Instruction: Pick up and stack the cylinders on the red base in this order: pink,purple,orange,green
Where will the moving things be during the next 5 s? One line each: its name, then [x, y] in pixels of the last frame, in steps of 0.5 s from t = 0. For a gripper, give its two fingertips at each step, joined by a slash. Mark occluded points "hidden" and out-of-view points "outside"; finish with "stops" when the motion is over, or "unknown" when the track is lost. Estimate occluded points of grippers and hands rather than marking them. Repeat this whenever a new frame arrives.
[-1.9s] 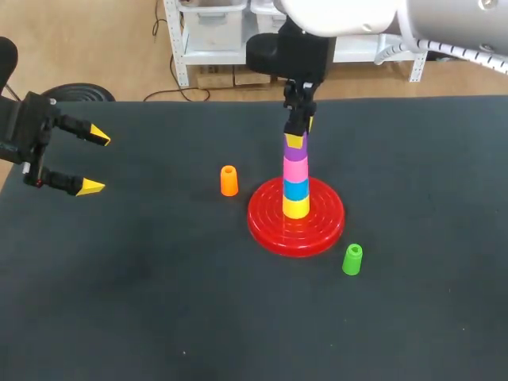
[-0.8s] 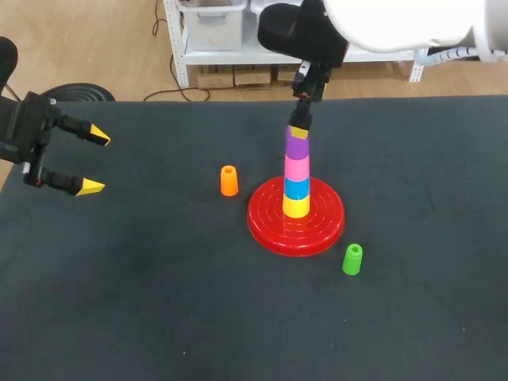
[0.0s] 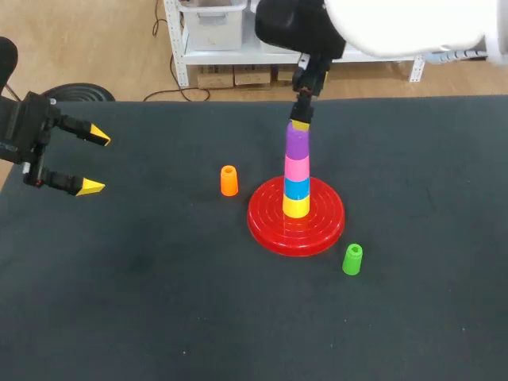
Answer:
right gripper: [300, 129]/[319, 88] [269, 117]/[281, 77] [244, 127]/[252, 89] [231, 152]/[240, 118] [228, 172]/[235, 140] [227, 186]/[233, 154] [226, 193]/[233, 161] [227, 198]/[233, 166] [228, 191]/[232, 168] [229, 185]/[232, 170] [229, 181]/[232, 167]

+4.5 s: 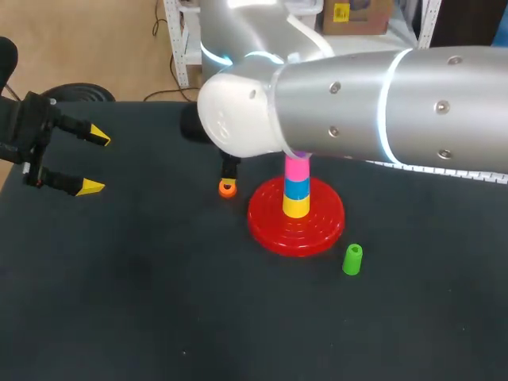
orange cylinder: [228, 188] [228, 187] [228, 187] [227, 184] [227, 182] [227, 182] [227, 182] [227, 182] [227, 181] [226, 167] [231, 121]
right gripper: [229, 184]/[232, 170] [229, 181]/[232, 167] [229, 177]/[233, 164] [228, 173]/[231, 157] [224, 175]/[230, 150] [224, 184]/[230, 153] [224, 190]/[230, 159] [225, 191]/[230, 164] [225, 181]/[228, 168] [225, 167]/[228, 154] [229, 119]/[233, 107]

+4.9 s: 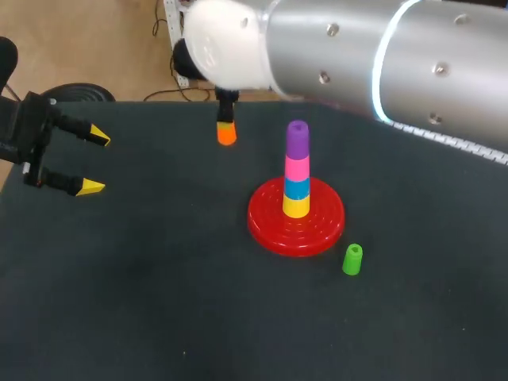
orange cylinder: [226, 129] [249, 86] [275, 83] [296, 100] [296, 112] [297, 117] stops
right gripper: [225, 129]/[229, 117] [247, 82]/[252, 70] [271, 77]/[278, 65] [292, 93]/[301, 80] [294, 106]/[304, 91] [295, 112]/[305, 97] [297, 115]/[307, 100] [291, 116]/[307, 93] [293, 117]/[325, 81] [341, 193]/[379, 152] [339, 219]/[375, 180]

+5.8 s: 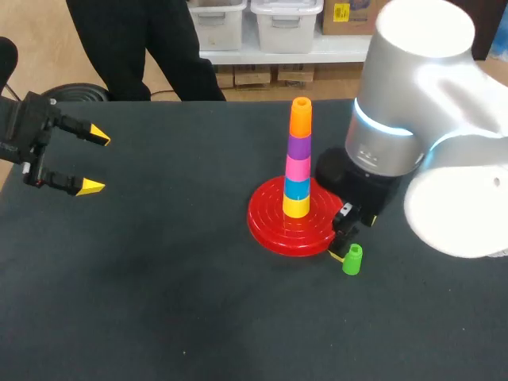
green cylinder: [352, 260] [352, 260] [352, 260] [354, 257] [357, 247] [361, 206] [358, 139] [334, 97] [314, 80] [306, 82] [303, 85]
right gripper: [337, 260]/[369, 225] [339, 266]/[371, 232] [341, 265]/[370, 235] [345, 261]/[367, 239] [350, 251]/[365, 236] [354, 211]/[370, 195] [350, 145]/[367, 126] [326, 103]/[341, 84] [306, 86]/[321, 67] [300, 90]/[314, 70] [296, 93]/[310, 73]

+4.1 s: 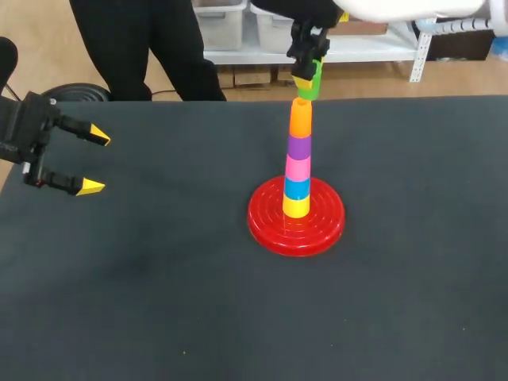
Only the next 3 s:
green cylinder: [310, 80] [305, 83] [303, 85] [303, 87] [303, 88] stops
right gripper: [303, 87]/[317, 67] [299, 90]/[313, 70] [297, 93]/[310, 73] [297, 94]/[311, 75] [297, 95]/[311, 75] [297, 97]/[311, 77] [295, 98]/[309, 79]

